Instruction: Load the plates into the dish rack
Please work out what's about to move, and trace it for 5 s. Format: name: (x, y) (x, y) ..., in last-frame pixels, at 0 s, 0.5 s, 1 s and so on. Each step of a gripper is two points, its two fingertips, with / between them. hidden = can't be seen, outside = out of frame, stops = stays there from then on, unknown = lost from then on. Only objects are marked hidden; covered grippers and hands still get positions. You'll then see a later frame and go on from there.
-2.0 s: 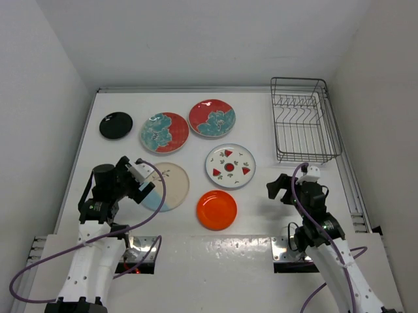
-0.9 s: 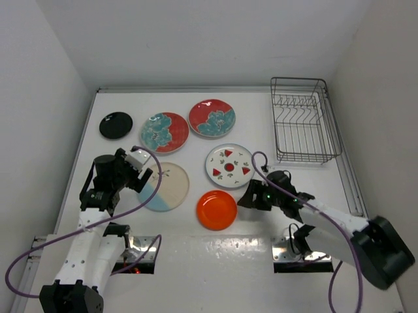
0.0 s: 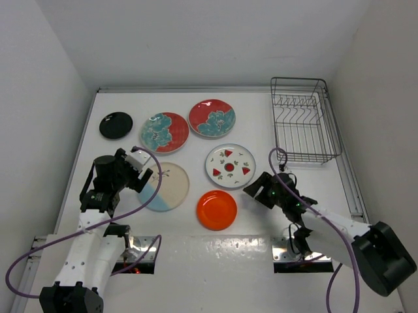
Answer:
white watermelon-pattern plate: (231, 166) (228, 164) (224, 164) (236, 169) (236, 168) (231, 176) (232, 177) (233, 177) (237, 176) stops
orange plate: (217, 210) (217, 210) (217, 210) (217, 213) (217, 213) (213, 218) (209, 218) stops
robot's left gripper: (129, 162)/(147, 175) (128, 161)/(147, 175) (128, 161)/(147, 175) (142, 141)/(154, 155) (163, 140)/(171, 153) (206, 130)/(210, 147) (219, 140)/(219, 155) (228, 146)/(227, 161) (226, 159)/(226, 159) stops
robot's right gripper: (245, 190)/(255, 197) (242, 173)/(245, 178) (244, 175)/(245, 176) (261, 168)/(261, 169) (259, 160)/(260, 160) (250, 162)/(250, 162) (249, 160)/(249, 160) (250, 159)/(250, 159) (252, 156)/(253, 156) (247, 163)/(267, 152) (247, 173)/(248, 172)

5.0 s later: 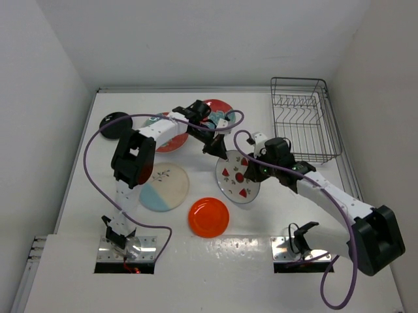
white watermelon-pattern plate: (238, 177) (245, 133) (313, 71) (323, 83) (320, 95) (321, 101) stops
cream and blue plate: (163, 186) (163, 186) (163, 186) (163, 186) (163, 186) (163, 186) (165, 188) (169, 190) (172, 169) (180, 170) (183, 171)
robot's left gripper: (228, 157)/(228, 158) (222, 110)/(225, 128) (153, 87)/(168, 105) (133, 112)/(149, 124) (134, 119)/(148, 131) (125, 153)/(138, 163) (136, 173)/(146, 177) (148, 187)/(149, 188) (154, 164)/(154, 164) (170, 146)/(170, 146) (173, 149)/(173, 149)
robot's right gripper: (246, 174)/(248, 173) (255, 130)/(258, 129) (321, 68)/(325, 68) (334, 86)/(337, 86) (328, 97)/(331, 97) (322, 99)/(337, 100) (318, 91)/(342, 92) (307, 94)/(334, 93) (273, 118)/(297, 112) (211, 162)/(225, 153) (196, 165)/(202, 161)

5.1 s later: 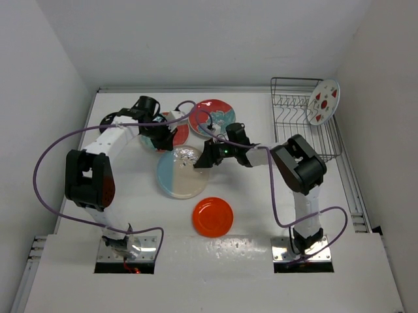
cream and blue plate: (184, 171) (195, 148) (282, 59) (323, 90) (323, 86) (324, 82) (323, 86) (317, 103) stops
robot's left gripper: (173, 149)/(173, 149) (154, 93)/(170, 109) (124, 97)/(146, 107) (128, 109)/(148, 118) (128, 112)/(148, 121) (128, 112)/(148, 121) (130, 113)/(149, 122) (130, 114)/(149, 124) (131, 117)/(150, 127) (136, 132)/(154, 140) (137, 145)/(154, 152)
robot's right gripper: (195, 165)/(198, 163) (206, 139)/(207, 138) (303, 45)/(306, 45) (332, 79)/(336, 79) (331, 79)/(335, 79) (332, 76)/(335, 76) (334, 73)/(337, 73) (324, 99)/(327, 99) (329, 80)/(348, 82) (293, 81)/(317, 83) (226, 123)/(241, 129)

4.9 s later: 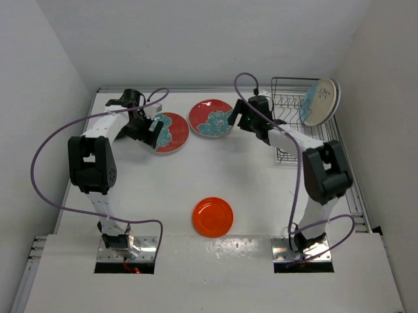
red plate with teal flower: (212, 118) (212, 118) (208, 113) (220, 115) (230, 109) (290, 84) (318, 81) (316, 90) (312, 93) (309, 95) (305, 99)
robot's left gripper: (137, 139)/(155, 147) (133, 142)/(151, 150) (127, 141)/(145, 148) (126, 138)/(145, 145) (123, 131)/(143, 139) (124, 132)/(143, 140) (121, 135)/(140, 143) (119, 138)/(139, 146) (120, 140)/(139, 147) (125, 146)/(143, 152) (127, 148)/(144, 154)
robot's right gripper: (231, 118)/(248, 123) (223, 122)/(232, 130) (226, 122)/(227, 123) (238, 113)/(238, 113) (248, 102)/(249, 102) (310, 68)/(311, 68) (346, 68)/(347, 68) (335, 77)/(335, 77) (327, 82)/(328, 82) (326, 82)/(326, 82) (323, 84)/(324, 84)

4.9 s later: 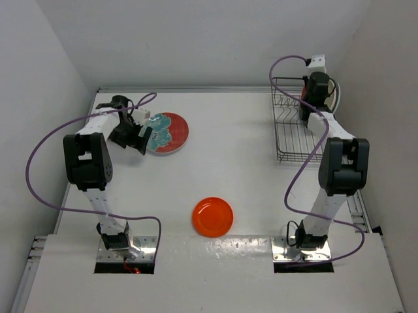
red plate with teal flower: (165, 133) (165, 133) (165, 133) (165, 133) (175, 139) (185, 140) (187, 141) (187, 145) (225, 110) (289, 92) (299, 99)
robot's left gripper: (127, 148)/(144, 154) (127, 148)/(145, 154) (128, 148)/(145, 154) (134, 143)/(150, 145) (153, 136)/(154, 136) (168, 127)/(168, 127) (177, 133)/(177, 134) (179, 129)/(179, 129) (148, 81)/(165, 92) (135, 106)/(152, 113) (135, 108)/(152, 115)
robot's right gripper: (324, 84)/(325, 84) (318, 90)/(320, 90) (313, 89)/(331, 89) (308, 76)/(335, 77) (285, 100)/(312, 100) (230, 143)/(248, 135) (209, 148)/(220, 142) (200, 142)/(200, 142) (234, 111)/(235, 110) (319, 67)/(320, 67) (312, 86)/(313, 86)

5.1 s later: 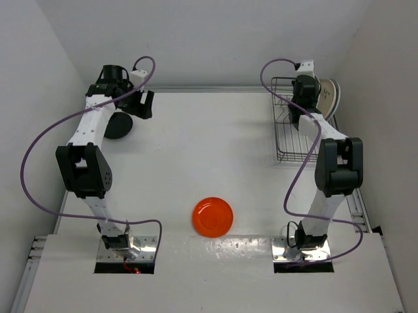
orange plate: (213, 217) (213, 217) (213, 217) (212, 217) (208, 215) (211, 182) (291, 71) (295, 90) (293, 98) (292, 102) (292, 104)
small black plate: (116, 125) (116, 125) (116, 125) (116, 125) (116, 125) (116, 125) (116, 125) (116, 125) (116, 125) (116, 125) (125, 127)
robot's left gripper: (135, 109)/(152, 115) (135, 113)/(152, 120) (121, 119)/(140, 124) (115, 133)/(135, 136) (116, 139)/(136, 143) (112, 138)/(132, 141) (94, 135)/(116, 136) (89, 134)/(109, 133) (87, 137)/(106, 135) (95, 138)/(113, 135) (107, 131)/(113, 130)
robot's right gripper: (311, 90)/(313, 90) (300, 82)/(321, 84) (252, 127)/(275, 122) (229, 208)/(245, 204) (220, 214)/(224, 213) (219, 177)/(220, 177) (308, 76)/(308, 76) (309, 89)/(309, 89) (300, 106)/(301, 106) (287, 105)/(298, 106) (280, 91)/(294, 91)

